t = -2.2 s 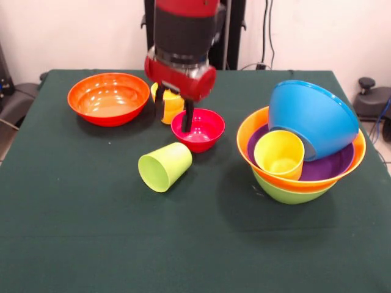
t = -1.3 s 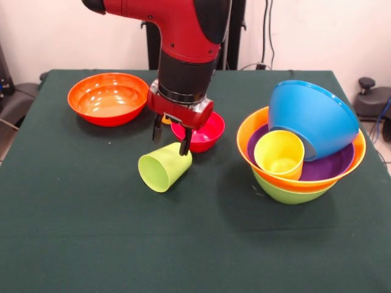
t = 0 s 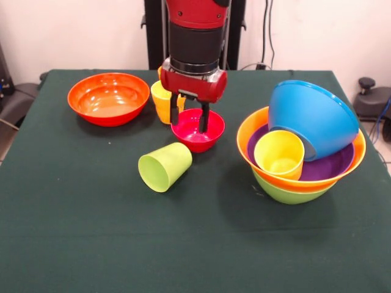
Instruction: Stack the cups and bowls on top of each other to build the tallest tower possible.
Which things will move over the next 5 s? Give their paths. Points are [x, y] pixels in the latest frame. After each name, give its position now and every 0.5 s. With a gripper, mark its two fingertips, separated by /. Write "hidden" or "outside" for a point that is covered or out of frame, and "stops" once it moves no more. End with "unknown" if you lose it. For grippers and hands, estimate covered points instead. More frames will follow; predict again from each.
small pink bowl: [198, 129] [198, 129] [198, 129] [197, 129] [186, 124] [181, 118] [179, 115] [177, 115] [172, 115] [167, 111] [170, 100]
ridged yellow cup: [169, 101] [169, 101] [169, 101] [169, 101] [166, 99] [164, 92] [164, 90] [164, 89] [164, 88] stops
orange cup: [175, 82] [175, 82] [175, 82] [175, 82] [174, 81] [173, 75] [174, 67] [170, 67] stops
gripper: [200, 134]/[179, 127] [212, 130]/[192, 125] [226, 139]/[206, 134] [222, 141]/[202, 136] [204, 138]/[185, 132] [196, 135]/[179, 129] [201, 135]/[184, 128] [195, 133]/[192, 132] [191, 132]/[189, 132] [187, 126]/[187, 126] [193, 114]/[193, 114]

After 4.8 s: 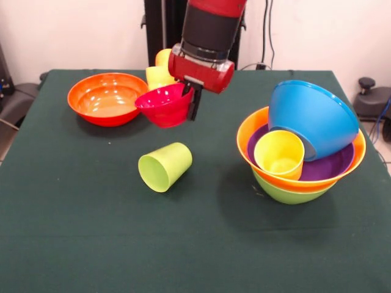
small pink bowl: [166, 105] [186, 94] [244, 91] [298, 85] [302, 82] [290, 89] [289, 89] [306, 87] [343, 93] [378, 106] [390, 118]
gripper: [188, 119]/[188, 119] [202, 109]/[202, 109] [268, 106]/[268, 106] [334, 98]/[334, 98] [332, 95]/[332, 95] [313, 104]/[313, 104] [316, 105]/[316, 105] [326, 97]/[326, 97] [388, 99]/[388, 99] outside outside

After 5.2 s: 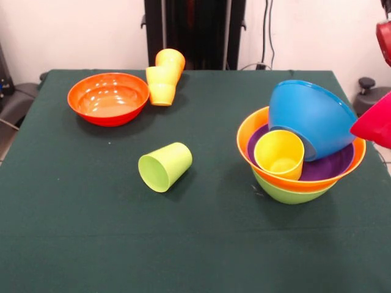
small pink bowl: [390, 121] [382, 123] [370, 129] [360, 144] [340, 153] [319, 154] [308, 152] [308, 150] [310, 146] [313, 142] [313, 148]
large blue bowl: [312, 120] [312, 120] [312, 120] [312, 120] [308, 118] [305, 114] [309, 115] stops
wide yellow cup: [279, 156] [279, 156] [279, 156] [279, 156] [278, 155] [273, 154] [269, 154] stops
gripper: outside outside outside outside [373, 154]/[373, 154] [349, 154]/[349, 154] [357, 152]/[326, 158] [358, 152]/[327, 158] [355, 141]/[325, 147] [344, 114]/[315, 119] [334, 101]/[306, 105]

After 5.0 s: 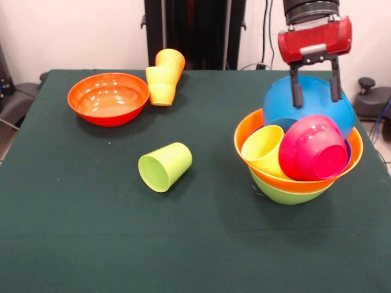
gripper: [335, 101]/[307, 105] [316, 95]/[289, 97] [271, 82]/[246, 84] [181, 82]/[160, 83] [145, 97]/[125, 95] [157, 110]/[136, 106] [133, 106]/[111, 99] [123, 109]/[98, 100] [144, 124]/[118, 115] [136, 126]/[111, 116] [130, 125]/[105, 116]

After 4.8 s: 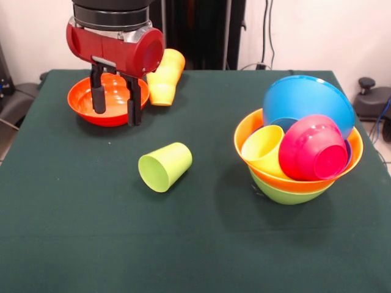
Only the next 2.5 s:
gripper: [131, 125]/[106, 116] [126, 125]/[102, 115] [119, 124]/[96, 114] [114, 119]/[93, 109] [118, 115]/[97, 104] [127, 115]/[106, 105]

